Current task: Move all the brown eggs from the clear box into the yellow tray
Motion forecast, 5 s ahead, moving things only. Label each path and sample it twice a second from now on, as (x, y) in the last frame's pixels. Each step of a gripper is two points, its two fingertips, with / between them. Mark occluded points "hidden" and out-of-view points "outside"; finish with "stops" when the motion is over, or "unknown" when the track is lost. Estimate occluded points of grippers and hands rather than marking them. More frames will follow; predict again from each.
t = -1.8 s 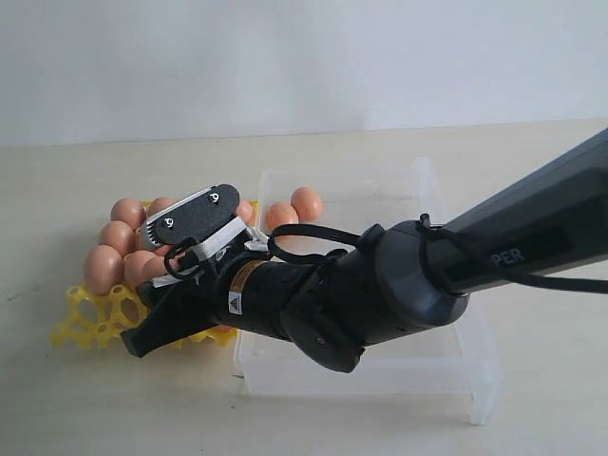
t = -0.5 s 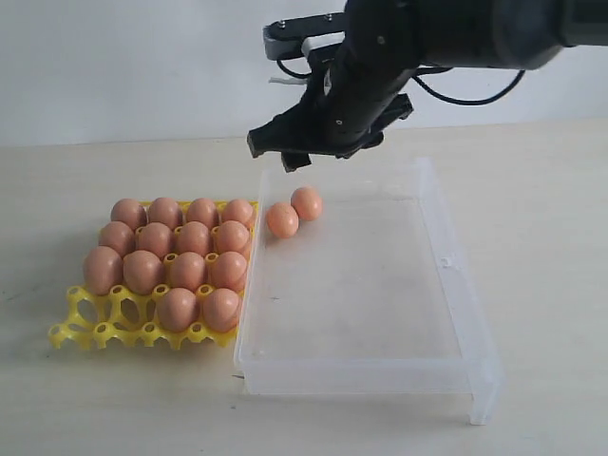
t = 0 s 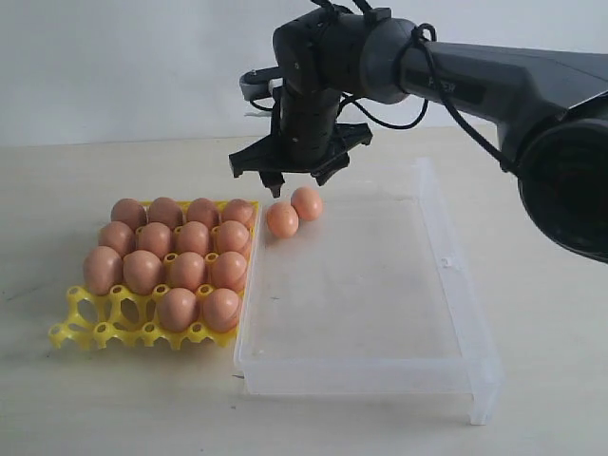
brown egg: (306, 203) (307, 204) (275, 194) (244, 184) hidden hidden hidden hidden (128, 308) stops
robot's right gripper: (275, 190)/(319, 179) (289, 196)/(330, 188) (294, 210)/(327, 203) (267, 174)/(302, 159) (138, 230)/(177, 204) (117, 274)/(156, 243) (99, 301)/(139, 270) (100, 306)/(142, 273) (106, 295)/(156, 251) (274, 198)/(326, 188) (271, 214)/(318, 216)

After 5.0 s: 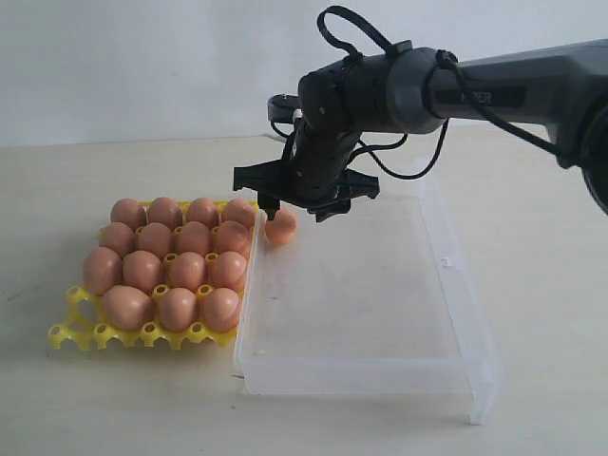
brown egg: (280, 226) (254, 178) (234, 139) hidden hidden hidden (81, 310) stops
robot's right gripper: (271, 214)/(318, 216) (268, 221)/(305, 222) (139, 147)/(178, 125) (51, 297)/(87, 259) (50, 302)/(86, 266) (47, 306)/(89, 264) (101, 209)/(121, 189) (306, 187)/(306, 187) (496, 202)/(496, 202) outside outside

